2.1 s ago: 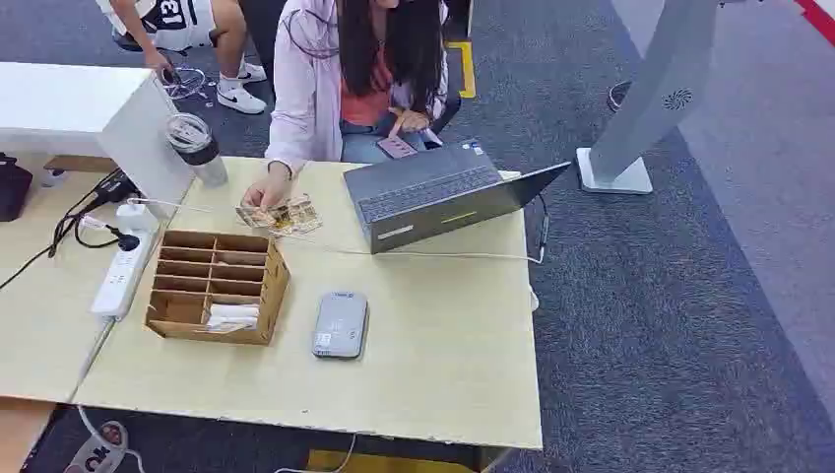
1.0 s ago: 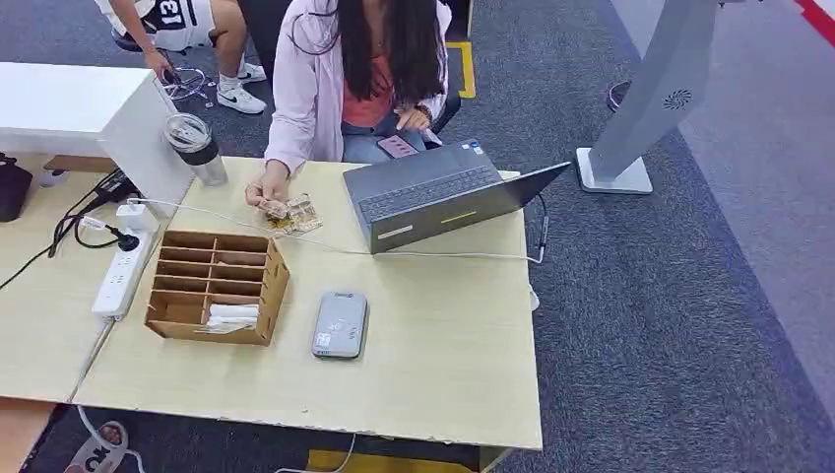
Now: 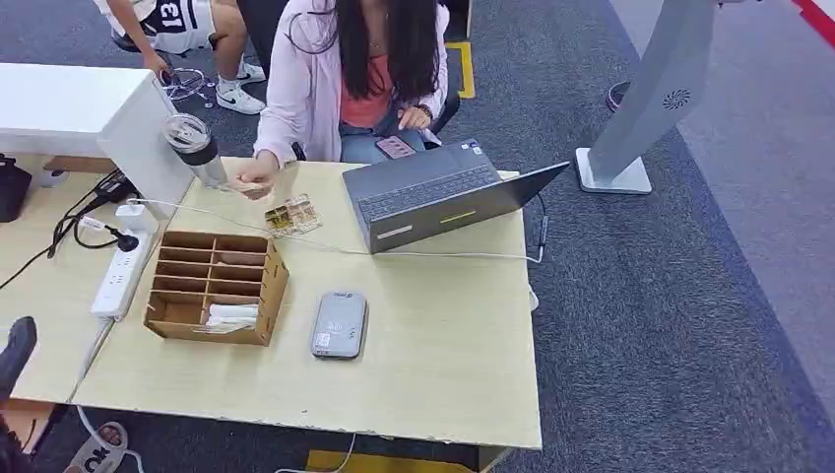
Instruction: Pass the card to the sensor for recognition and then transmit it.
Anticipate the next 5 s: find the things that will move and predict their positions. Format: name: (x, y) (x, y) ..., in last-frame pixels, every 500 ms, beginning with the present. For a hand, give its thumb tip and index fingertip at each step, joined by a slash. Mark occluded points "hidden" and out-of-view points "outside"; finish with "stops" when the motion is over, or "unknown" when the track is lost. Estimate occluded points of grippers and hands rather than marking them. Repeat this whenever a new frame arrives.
printed picture card: (245, 186) (130, 251) (175, 221) (184, 211) (183, 206) (183, 201) hidden hidden hidden hidden hidden
five-fingered robot hand: (26, 320)/(0, 314) (133, 263)/(36, 209) (156, 219)/(109, 172) (167, 210)/(141, 164) (175, 209)/(161, 162) (184, 208)/(182, 161) (186, 204)/(188, 171) (187, 200)/(190, 183) (242, 224)/(246, 209) (297, 249)/(302, 234) (327, 270)/(332, 255)
human hand on the left: (243, 180)/(239, 188) (140, 227)/(149, 235) (176, 213)/(173, 218) (182, 205)/(179, 210) (181, 198)/(181, 204) (180, 191)/(182, 198) (233, 176)/(235, 183) (299, 159)/(300, 166) outside outside outside

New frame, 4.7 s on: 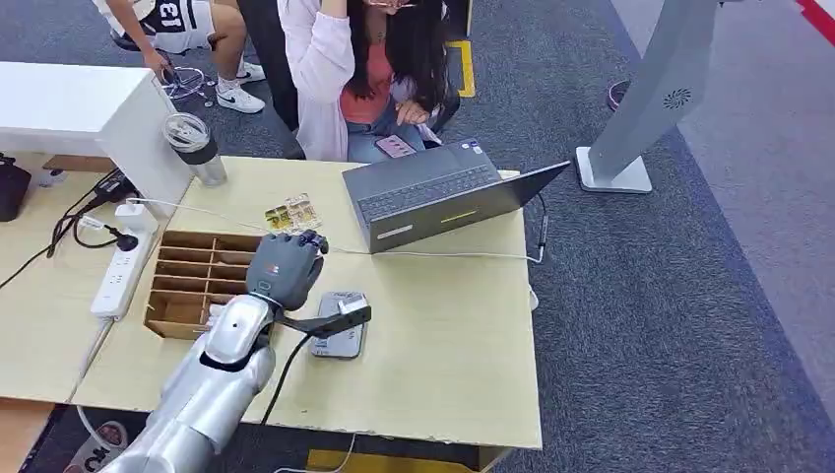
printed picture card: hidden hidden (347, 298) (344, 301) (337, 284) (301, 241) (259, 192) (232, 159) (273, 191) (298, 210) (300, 210)
five-fingered robot hand: (320, 259)/(325, 244) (332, 278)/(337, 263) (345, 297)/(350, 281) (342, 304)/(347, 288) (334, 287)/(339, 271) (295, 248)/(298, 227) (248, 204)/(248, 178) (215, 184)/(213, 148) (239, 254)/(232, 195) (256, 319)/(252, 245) (264, 377)/(271, 300)
human hand on the left: outside outside (307, 204)/(295, 221) (302, 204)/(294, 221) (301, 203)/(294, 221) (276, 186)/(268, 202) (244, 166)/(237, 178) (227, 156)/(219, 165) (269, 184)/(258, 195) (295, 202)/(283, 213) (298, 202)/(285, 212)
human hand on the right: (398, 108)/(398, 123) (399, 110)/(400, 126) (400, 112)/(403, 129) (399, 114)/(400, 134) (398, 115)/(398, 136) (399, 115)/(399, 135) (400, 114)/(401, 134) (400, 114)/(402, 134) (400, 117)/(400, 136) stops

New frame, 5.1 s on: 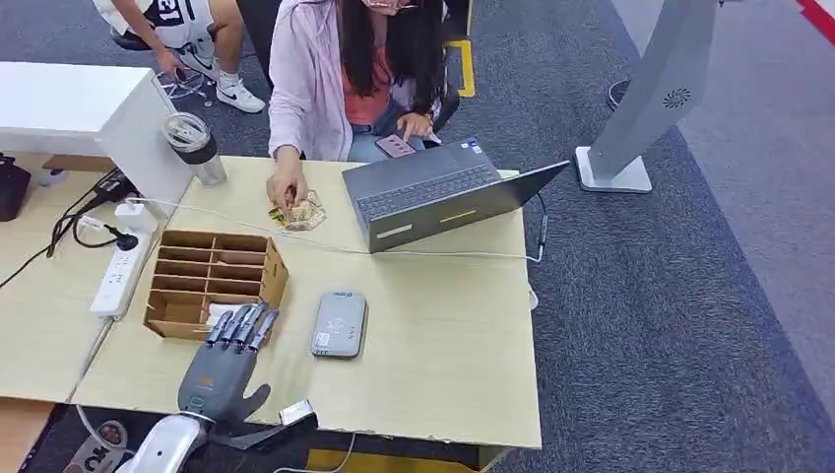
brownish printed card: hidden hidden hidden (228, 325) (228, 325) (228, 325) (225, 325) (211, 295) (193, 258) (187, 242) (188, 241)
five-fingered robot hand: (266, 388)/(275, 311) (250, 373)/(252, 297) (234, 358)/(228, 282) (220, 347)/(208, 271) (218, 350)/(207, 275) (215, 341)/(212, 303) (211, 333)/(213, 316) (196, 301)/(197, 286) (179, 261)/(176, 247) (172, 245)/(168, 230) (172, 243)/(168, 229)
human hand on the left: (299, 203)/(286, 212) (298, 202)/(287, 211) (298, 202)/(288, 211) (298, 201)/(288, 211) (298, 201)/(288, 211) (298, 201)/(288, 211) (298, 200)/(288, 209) (295, 198)/(286, 208) (292, 196)/(284, 206) (265, 204)/(258, 215) (223, 221)/(216, 230)

